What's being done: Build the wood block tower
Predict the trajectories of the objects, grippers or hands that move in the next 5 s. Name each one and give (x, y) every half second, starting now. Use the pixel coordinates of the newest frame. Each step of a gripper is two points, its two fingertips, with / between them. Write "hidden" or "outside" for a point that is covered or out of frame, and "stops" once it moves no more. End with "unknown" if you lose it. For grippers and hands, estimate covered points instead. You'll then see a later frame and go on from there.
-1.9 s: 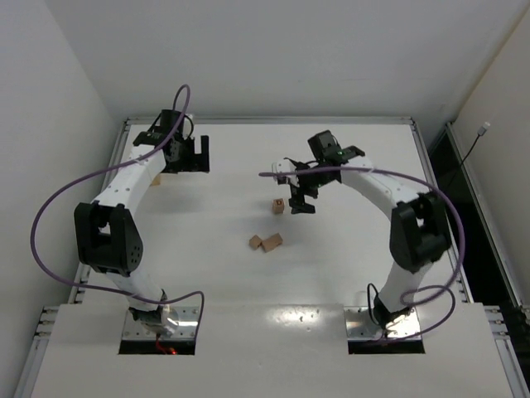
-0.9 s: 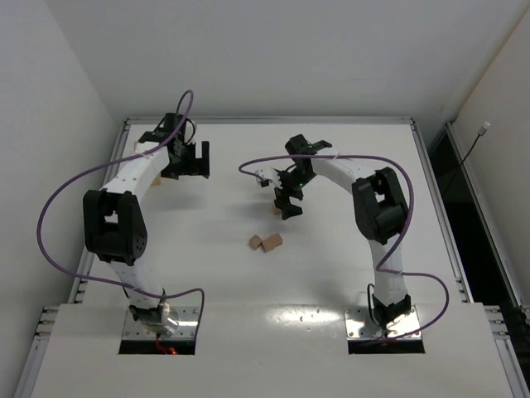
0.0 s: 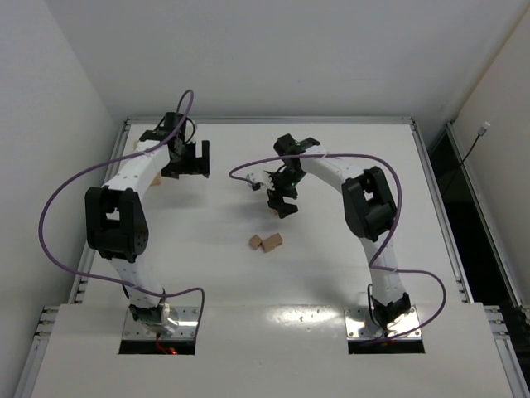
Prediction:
robot's left gripper: (182, 178)/(208, 176) (181, 177)/(207, 175) (181, 178)/(207, 176) (181, 178)/(207, 176) (181, 181)/(207, 179) (227, 211)/(246, 225) (240, 235)/(252, 250) (245, 240)/(257, 254) (253, 239)/(263, 251) (254, 241)/(258, 244) (258, 224)/(262, 228)
robot's right gripper: (280, 217)/(274, 198) (278, 217)/(274, 204) (276, 212)/(275, 207) (279, 222)/(273, 200) (279, 182)/(282, 153) (316, 179)/(337, 163) (333, 181)/(358, 171) (339, 179)/(364, 171) (341, 179)/(366, 171) (341, 180)/(366, 174) (339, 181)/(362, 175)

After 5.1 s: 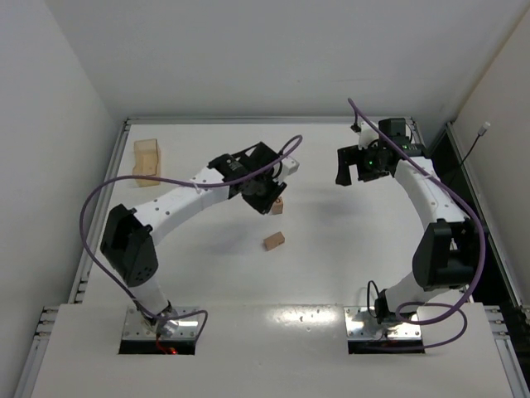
robot's left gripper: (264, 208)/(269, 212) (276, 195)/(280, 199) (271, 194)/(276, 198) (273, 195)/(278, 199) (275, 199)/(279, 203) (277, 199)/(282, 203) (277, 199)/(282, 203) (277, 199)/(281, 202) (275, 197)/(283, 204) (271, 196)/(289, 211) (231, 140)/(259, 150)
robot's right gripper: (337, 181)/(360, 175) (336, 183)/(359, 177) (336, 183)/(359, 177) (336, 183)/(359, 177) (336, 183)/(359, 178) (336, 184)/(359, 178) (335, 185)/(358, 179) (335, 185)/(358, 180) (335, 186)/(357, 181) (334, 187)/(356, 181) (322, 214)/(336, 199)

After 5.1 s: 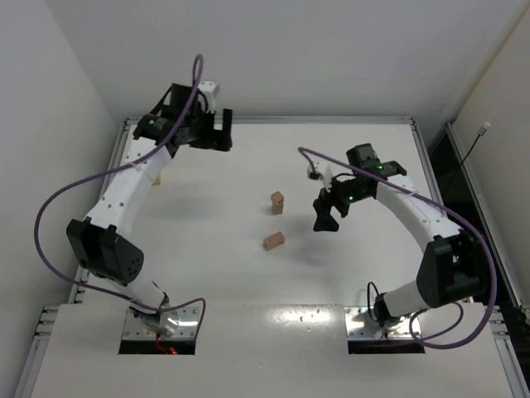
wooden cube: (278, 239) (278, 239) (278, 239) (278, 239) hidden (276, 239) (269, 220) hidden hidden hidden (282, 188)
robot's left gripper: (204, 141)/(233, 145) (182, 166)/(209, 164) (181, 168)/(207, 164) (179, 168)/(205, 163) (180, 167)/(205, 162) (182, 167)/(206, 163) (180, 168)/(205, 164) (177, 166)/(203, 162) stops
robot's right gripper: (313, 229)/(319, 207) (289, 250)/(278, 231) (281, 240)/(273, 226) (278, 243)/(271, 231) (281, 247)/(275, 236) (280, 244)/(277, 239) (270, 222)/(268, 216) (281, 205)/(282, 200) (279, 192)/(281, 186) (271, 184)/(275, 179) (278, 190)/(283, 186)

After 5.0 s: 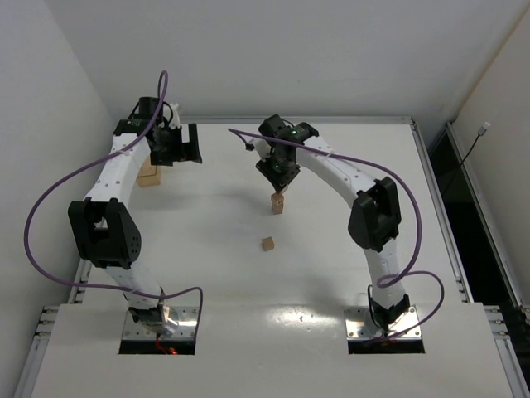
robot's left gripper: (177, 165)/(202, 161) (177, 166)/(203, 163) (177, 166)/(203, 163) (177, 167)/(203, 163) (177, 167)/(203, 163) (177, 167)/(203, 163) (177, 167)/(203, 163) (179, 174)/(204, 171) (223, 209)/(243, 222) (256, 236)/(267, 256) (264, 229)/(275, 249)
robot's right gripper: (279, 190)/(283, 186) (275, 191)/(279, 187) (275, 193)/(279, 189) (276, 197)/(280, 192) (277, 197)/(281, 193) (276, 197)/(280, 193) (272, 200)/(282, 190) (273, 202)/(289, 183) (329, 183)/(353, 166) (366, 175)/(395, 166) (368, 175)/(397, 168)

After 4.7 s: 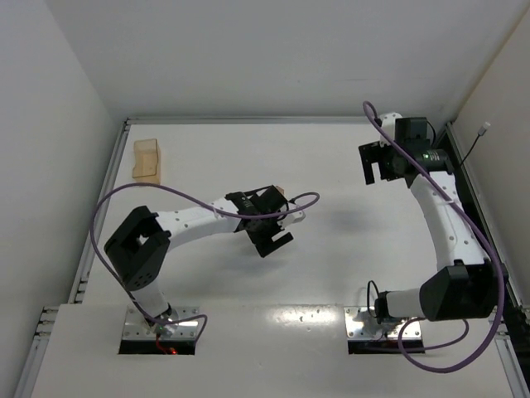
wooden cube: hidden hidden hidden (268, 243) (274, 239) (281, 230) (282, 226) hidden hidden hidden hidden
robot's left gripper: (259, 233)/(269, 253) (266, 231)/(275, 248) (268, 237)/(274, 248) (270, 240)/(272, 245) (272, 240)/(275, 244) (289, 209)/(289, 209) (276, 217)/(276, 218) (261, 239)/(271, 257) (277, 231)/(284, 247) (279, 230)/(284, 244) (278, 222)/(284, 236)
robot's right gripper: (367, 175)/(396, 168) (369, 175)/(398, 169) (367, 177)/(395, 172) (365, 180)/(392, 174) (363, 181)/(390, 175) (360, 181)/(386, 176) stops

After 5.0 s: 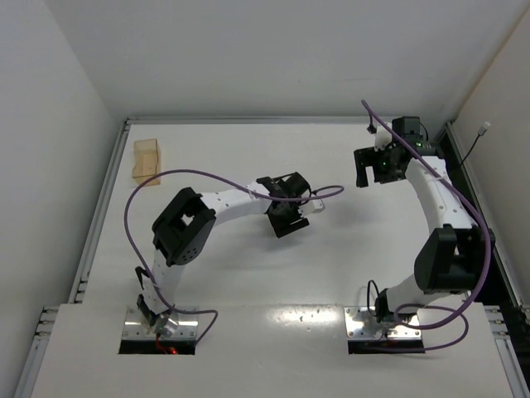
wooden cube: hidden hidden hidden (291, 226) hidden hidden (274, 184) stops
robot's left gripper: (278, 221)/(284, 235) (279, 220)/(284, 232) (284, 225)/(286, 230) (285, 230)/(287, 234) (302, 211)/(305, 216) (271, 173)/(276, 177) (274, 181)/(279, 185) stops

